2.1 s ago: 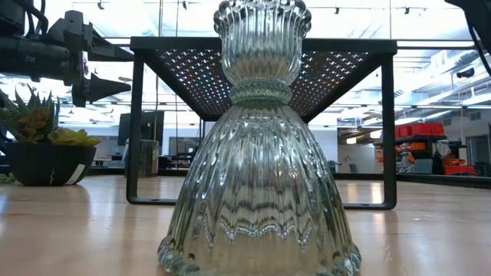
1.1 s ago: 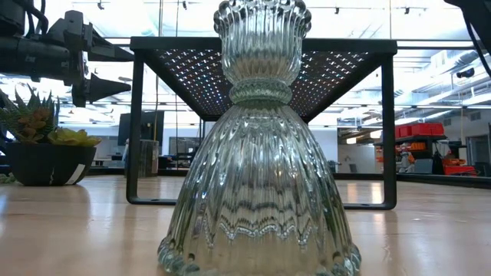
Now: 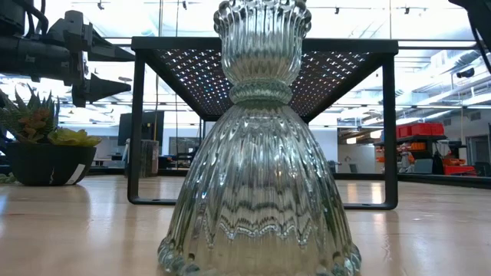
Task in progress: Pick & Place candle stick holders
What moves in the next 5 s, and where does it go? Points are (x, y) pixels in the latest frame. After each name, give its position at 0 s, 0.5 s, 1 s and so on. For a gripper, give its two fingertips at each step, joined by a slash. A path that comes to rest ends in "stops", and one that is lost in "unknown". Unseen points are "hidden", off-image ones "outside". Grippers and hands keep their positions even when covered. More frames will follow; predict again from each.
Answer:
robot's right gripper: (249, 47)/(264, 58) (304, 62)/(316, 67) (333, 59)/(343, 67) (342, 69)/(354, 79) (329, 73)/(343, 86) (316, 71)/(330, 85) (296, 62)/(311, 83) (274, 53)/(290, 79) (278, 64)/(295, 87) (285, 56)/(299, 84) (309, 44)/(321, 70)

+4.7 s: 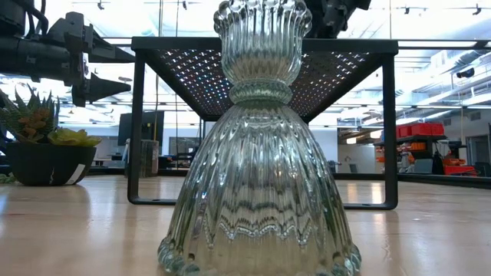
robot's right gripper: (286, 46)/(299, 76) (318, 51)/(331, 73) (310, 63)/(326, 78) (300, 60)/(316, 77) (300, 58)/(316, 77) (302, 66)/(317, 81) (280, 67)/(297, 85) (264, 95)/(282, 111) (262, 109)/(280, 123) (262, 119)/(281, 131) (260, 133)/(280, 143)

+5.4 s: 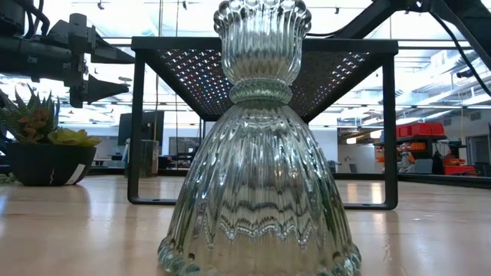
robot's right gripper: (258, 134)/(279, 143) (263, 137)/(284, 146) (269, 138)/(289, 145) (267, 129)/(287, 137) (265, 128)/(285, 136) (265, 134)/(285, 142) (270, 139)/(291, 145) (278, 140)/(299, 145) (295, 139)/(315, 141) (307, 141)/(327, 140) (322, 134)/(343, 132)

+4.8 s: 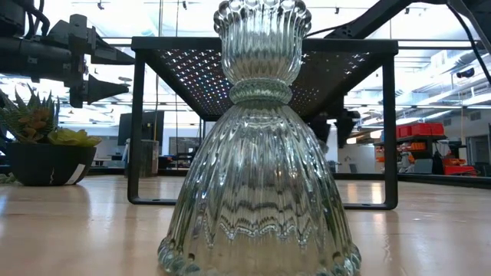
metal cylindrical candle holder: (314, 161) (318, 162) (322, 163) (322, 163) (320, 163) (318, 163) (321, 160) (329, 138) (325, 94) hidden hidden
robot's right gripper: (325, 141)/(344, 137) (314, 125)/(333, 129) (313, 121)/(331, 127) (310, 130)/(328, 133) (307, 139)/(326, 141) (307, 139)/(326, 140) (313, 140)/(329, 140) (319, 115)/(335, 117) (319, 52)/(333, 59) outside/(322, 1) outside

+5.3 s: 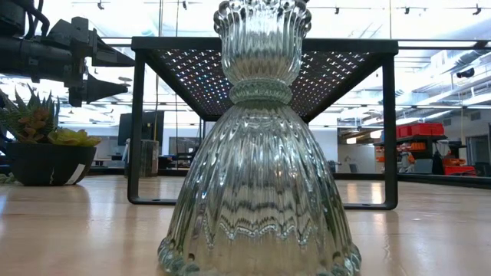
metal cylindrical candle holder: hidden (217, 9) (223, 20) (232, 28) (234, 29) (234, 29) (230, 27) (228, 30) stops
robot's right gripper: outside outside outside/(243, 26) outside/(248, 35) (225, 1)/(247, 37) (225, 0)/(247, 36) outside/(241, 27) outside/(241, 29) outside/(242, 15) outside/(240, 8) outside

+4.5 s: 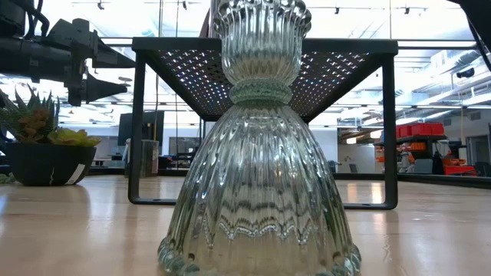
robot's left gripper: (127, 86)/(134, 63) (127, 86)/(134, 63) (127, 86)/(134, 63) (127, 86)/(134, 63) (127, 86)/(134, 63) (127, 86)/(134, 63) (127, 86)/(134, 63) (127, 86)/(134, 63) (126, 83)/(134, 58) (87, 59)/(109, 39) (57, 29)/(82, 8)
robot's right gripper: outside/(240, 8) outside outside outside outside outside outside/(223, 18) outside outside outside/(229, 19) (229, 0)/(239, 32)

